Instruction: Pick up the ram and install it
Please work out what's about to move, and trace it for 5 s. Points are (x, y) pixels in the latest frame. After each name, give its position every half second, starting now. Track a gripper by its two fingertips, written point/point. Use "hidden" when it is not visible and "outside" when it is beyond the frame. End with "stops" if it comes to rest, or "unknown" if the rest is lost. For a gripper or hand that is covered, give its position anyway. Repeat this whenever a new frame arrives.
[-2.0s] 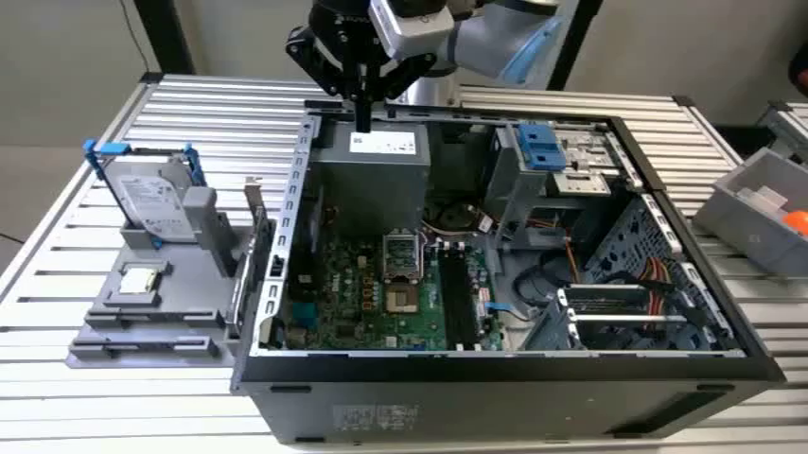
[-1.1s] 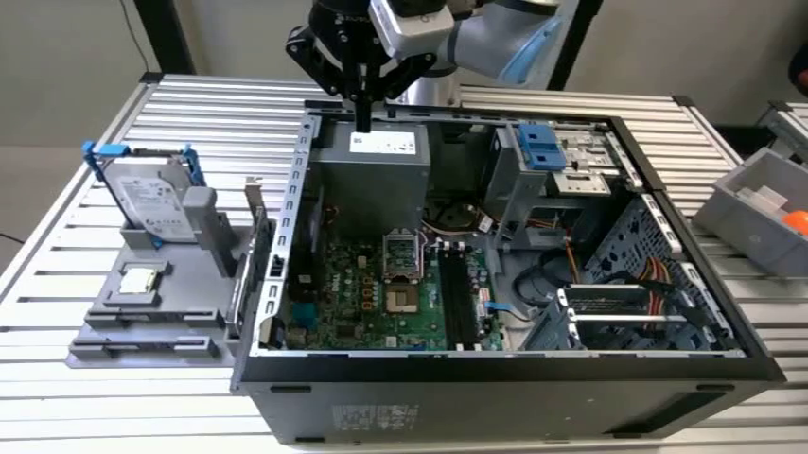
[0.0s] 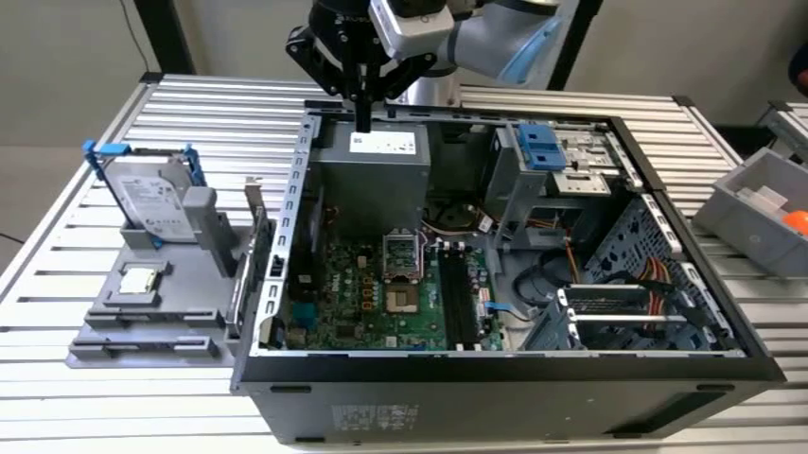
gripper: (365, 128)/(365, 128) (365, 127)/(365, 127) (365, 127)/(365, 127) (364, 127)/(364, 127) (361, 127)/(361, 127) (354, 127)/(354, 127) (348, 127)/(348, 127) (342, 127)/(342, 127) (335, 127)/(335, 127) (329, 126)/(329, 126) (324, 126)/(324, 126)

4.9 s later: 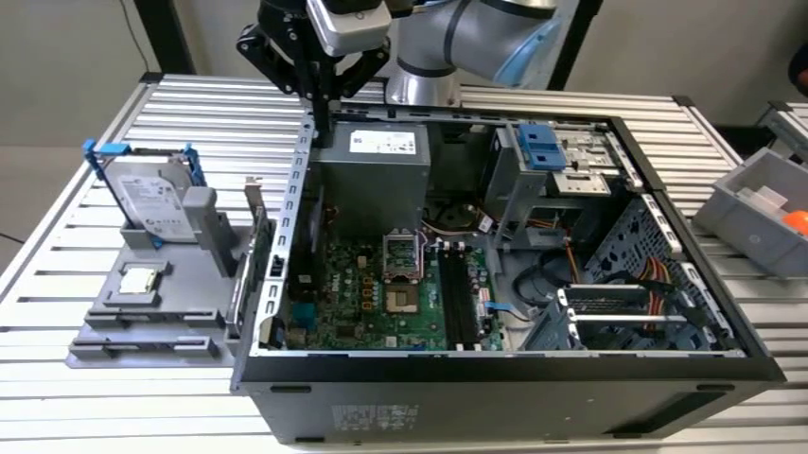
gripper: (325, 126)/(325, 126) (321, 126)/(321, 126) (316, 126)/(316, 126) (312, 126)/(312, 126) (309, 126)/(309, 126) (307, 126)/(307, 126) (302, 126)/(302, 126) (298, 125)/(298, 125) (293, 125)/(293, 125) (289, 125)/(289, 125) (283, 125)/(283, 125)

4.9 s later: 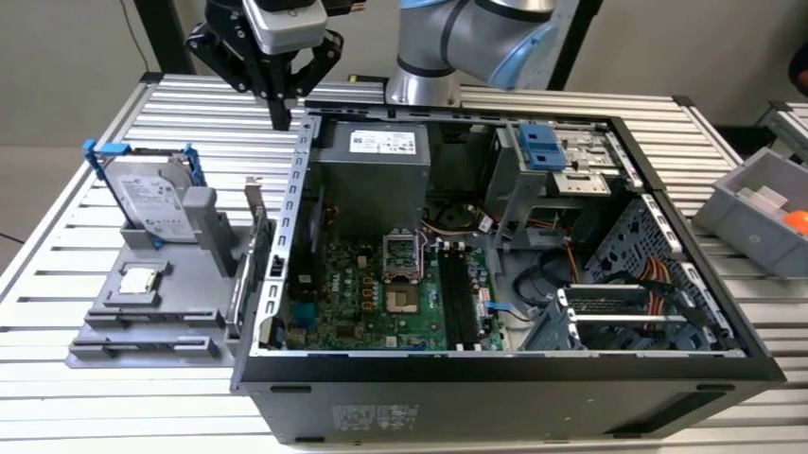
gripper: (284, 125)/(284, 125) (280, 125)/(280, 125) (277, 125)/(277, 125) (275, 125)/(275, 125) (272, 125)/(272, 125) (270, 125)/(270, 125) (268, 125)/(268, 125) (266, 126)/(266, 126) (261, 125)/(261, 125) (254, 125)/(254, 125) (248, 125)/(248, 125)

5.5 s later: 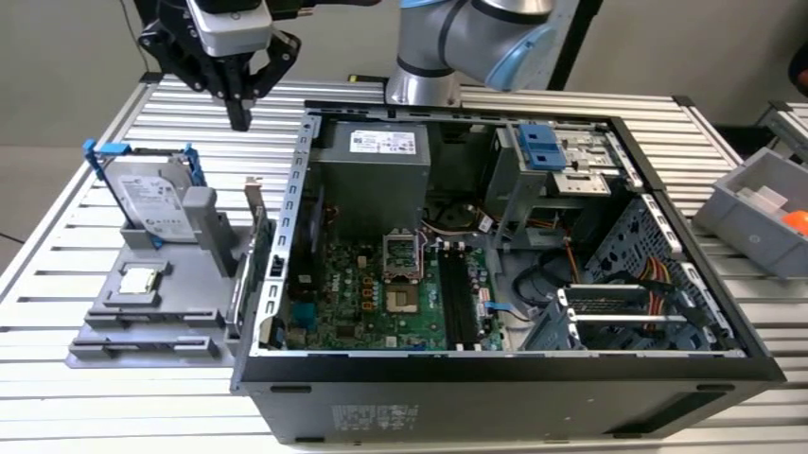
gripper: (244, 125)/(244, 125) (239, 125)/(239, 125) (235, 125)/(235, 125) (232, 125)/(232, 125) (230, 125)/(230, 125) (228, 125)/(228, 125) (226, 125)/(226, 125) (223, 125)/(223, 125) stops

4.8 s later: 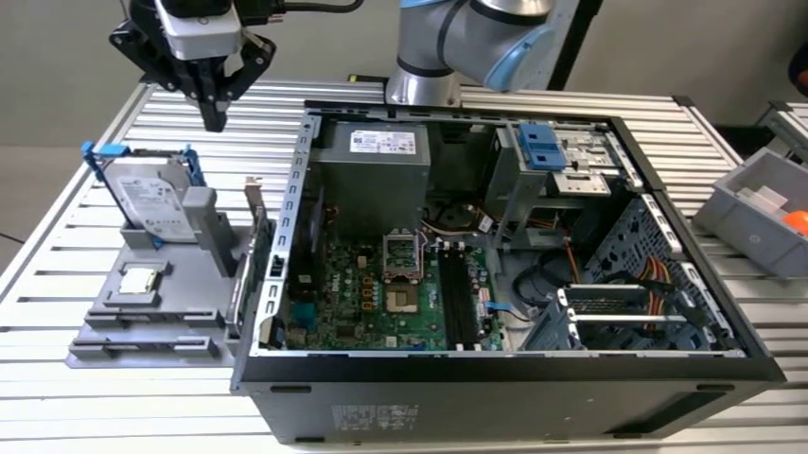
gripper: (218, 126)/(218, 126) (216, 126)/(216, 126) (214, 126)/(214, 126) (212, 126)/(212, 126) (210, 126)/(210, 126) (209, 126)/(209, 126) (207, 126)/(207, 126) stops

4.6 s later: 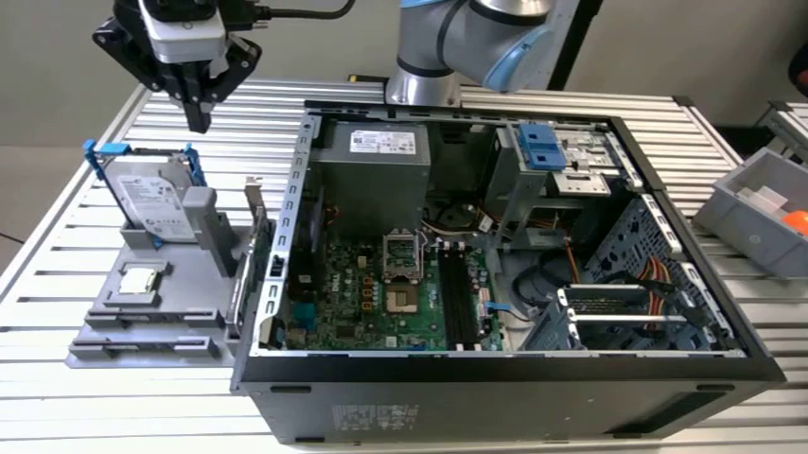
gripper: (202, 126)/(202, 126) (201, 126)/(201, 126) (197, 126)/(197, 126) (187, 126)/(187, 126) (182, 130)/(182, 130) (179, 133)/(179, 133) (191, 134)/(191, 134) (200, 134)/(200, 134) (192, 132)/(192, 132) (183, 130)/(183, 130) (170, 128)/(170, 128)

